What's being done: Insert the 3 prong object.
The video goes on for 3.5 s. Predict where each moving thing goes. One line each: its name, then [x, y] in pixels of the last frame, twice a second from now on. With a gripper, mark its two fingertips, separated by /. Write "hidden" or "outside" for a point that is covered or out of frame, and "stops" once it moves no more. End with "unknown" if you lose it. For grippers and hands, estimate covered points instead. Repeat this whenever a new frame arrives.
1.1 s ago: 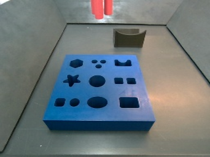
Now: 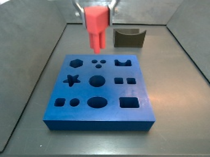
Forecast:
red three-prong peg: [97, 27] [101, 42] [100, 45] [100, 45] [100, 46] [99, 47] [99, 53] [99, 58]
gripper: [105, 25]/[90, 27] [108, 39]/[95, 41] [107, 42]/[94, 44] [107, 42]/[94, 44] [107, 42]/[94, 44] [106, 44]/[93, 46] [106, 51]/[93, 52] [105, 57]/[93, 58]

